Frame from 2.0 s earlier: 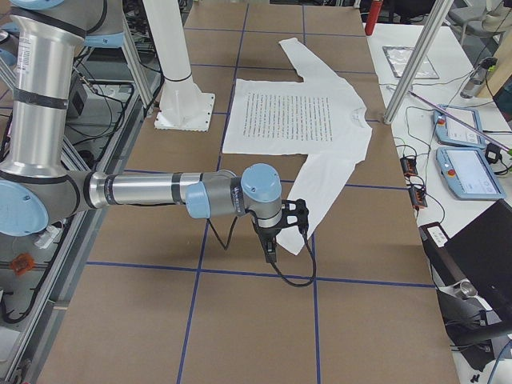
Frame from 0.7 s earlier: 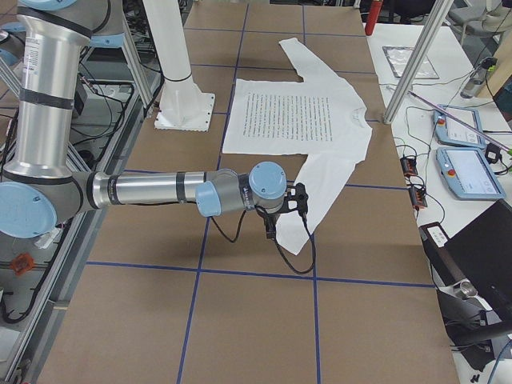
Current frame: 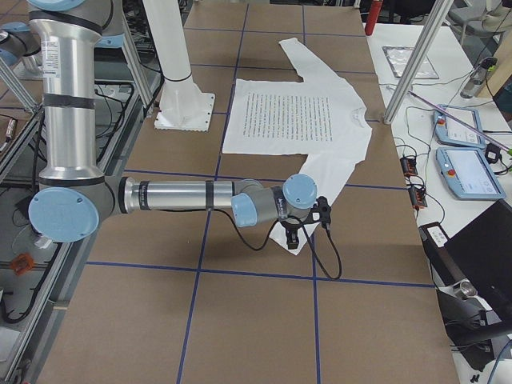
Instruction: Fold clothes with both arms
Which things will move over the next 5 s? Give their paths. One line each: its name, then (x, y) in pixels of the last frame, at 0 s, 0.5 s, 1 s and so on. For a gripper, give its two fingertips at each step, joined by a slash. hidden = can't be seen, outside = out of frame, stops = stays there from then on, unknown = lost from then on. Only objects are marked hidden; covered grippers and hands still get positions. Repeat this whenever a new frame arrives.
white long-sleeve shirt: (304, 130) (304, 130) (304, 130) (304, 130) (304, 130) (304, 130) (304, 130) (304, 128) (303, 123) (302, 118) (301, 115)
robot's right gripper: (290, 219)/(293, 244) (297, 229)/(301, 251) (293, 235)/(295, 255) (295, 239)/(297, 257) (295, 242)/(298, 257) (294, 246)/(295, 258) (296, 249)/(296, 249) (303, 214)/(303, 215) (308, 158)/(308, 159) (315, 103)/(315, 103) (305, 73)/(305, 73)

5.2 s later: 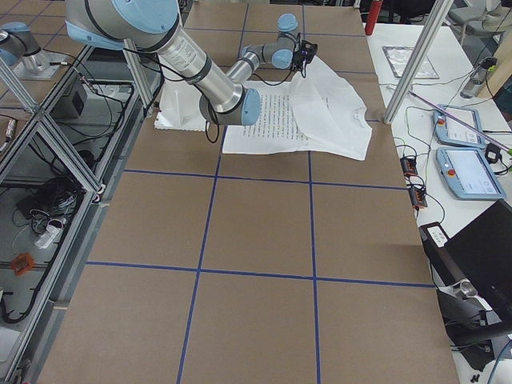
robot's left gripper: outside outside outside outside/(294, 2) (304, 16)/(299, 19) (298, 30)/(295, 33) (298, 32)/(295, 36) (296, 35)/(293, 39) (294, 38)/(292, 42) stops
robot's right gripper: (302, 71)/(301, 71) (299, 71)/(299, 71) (302, 70)/(301, 73) (307, 57)/(300, 71) (304, 73)/(296, 90) (303, 82)/(295, 101) (303, 84)/(295, 103) (302, 85)/(294, 103) stops

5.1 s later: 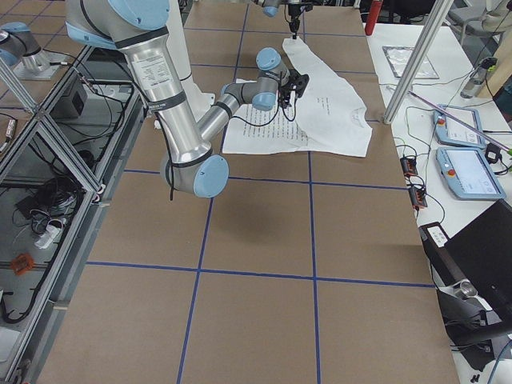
robot's left gripper: (295, 39)/(295, 39) (302, 43)/(302, 43) (296, 79)/(296, 79) (286, 109)/(286, 109) (284, 118)/(284, 118) (285, 119)/(287, 119) (281, 102)/(282, 102) (286, 77)/(283, 80) (285, 75)/(283, 77) stops
robot's right gripper: (298, 88)/(290, 106) (293, 110)/(286, 129) (292, 142)/(287, 162) (289, 156)/(285, 176) (290, 159)/(286, 179) (289, 154)/(285, 175) (274, 140)/(268, 160) (249, 130)/(242, 147) (239, 133)/(230, 149) (235, 137)/(225, 151) (231, 139)/(222, 152)

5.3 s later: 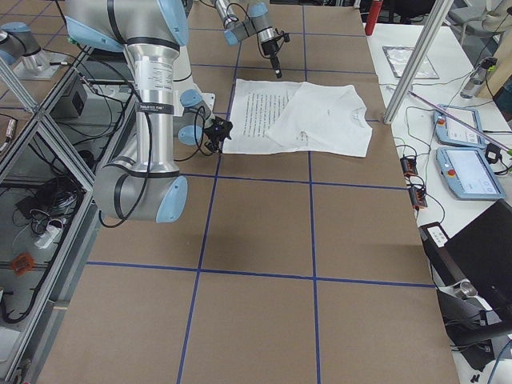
robot's left gripper: (281, 77)/(280, 78) (281, 77)/(280, 78) (281, 77)/(280, 78) (281, 77)/(280, 78) (276, 73)/(277, 74) (259, 73)/(261, 76) (246, 73)/(248, 78) (240, 76)/(242, 81) (238, 78)/(239, 83) stops

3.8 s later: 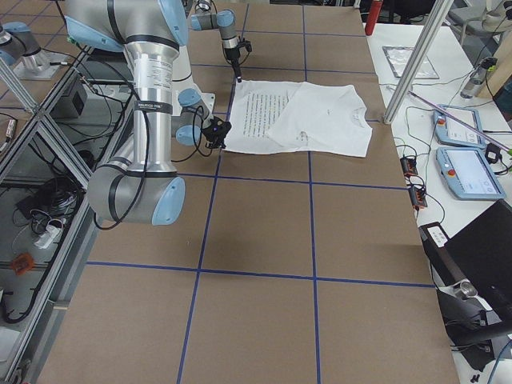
white long-sleeve shirt: (298, 118) (297, 117) (297, 117) (296, 117) (288, 116) (282, 115) (291, 115) (301, 115) (308, 115) (314, 116) (317, 117)
robot's left gripper: (238, 77)/(240, 82) (237, 79)/(239, 84) (238, 81)/(238, 82) (237, 80)/(237, 80) (226, 76)/(226, 76) (223, 70)/(223, 70) (242, 64)/(242, 64) (275, 61)/(275, 61) (302, 57)/(302, 58) (317, 63)/(318, 63) (329, 71)/(329, 71)
robot's right gripper: (225, 147)/(224, 148) (225, 148)/(224, 148) (225, 148)/(224, 148) (225, 147)/(224, 147) (218, 147)/(217, 147) (214, 138)/(214, 139) (232, 133)/(231, 134) (267, 132)/(267, 133) (295, 127)/(295, 128) (313, 133)/(313, 133) (331, 143)/(331, 143)

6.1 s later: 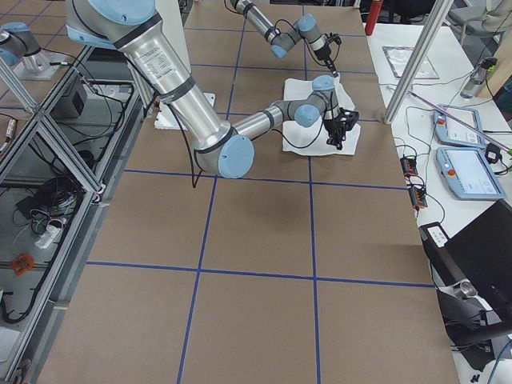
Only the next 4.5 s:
white long-sleeve shirt: (320, 118) (320, 118) (320, 119) (320, 119) (320, 119) (320, 119) (320, 119) (309, 122) (285, 127) (261, 133)
robot's left gripper: (337, 76)/(337, 76) (338, 75)/(339, 76) (339, 72)/(340, 74) (338, 71)/(339, 74) (338, 71)/(339, 73) (338, 71)/(339, 73) (338, 71)/(339, 73) (338, 71)/(339, 73) (338, 70)/(339, 72) (325, 66)/(326, 66)
robot's right gripper: (340, 149)/(340, 149) (343, 143)/(339, 150) (319, 133)/(312, 143) (294, 136)/(286, 146) (290, 141)/(282, 151) (289, 145)/(281, 154) (287, 147)/(283, 151) (283, 145)/(283, 145) (242, 133)/(242, 133) (196, 125)/(195, 126)

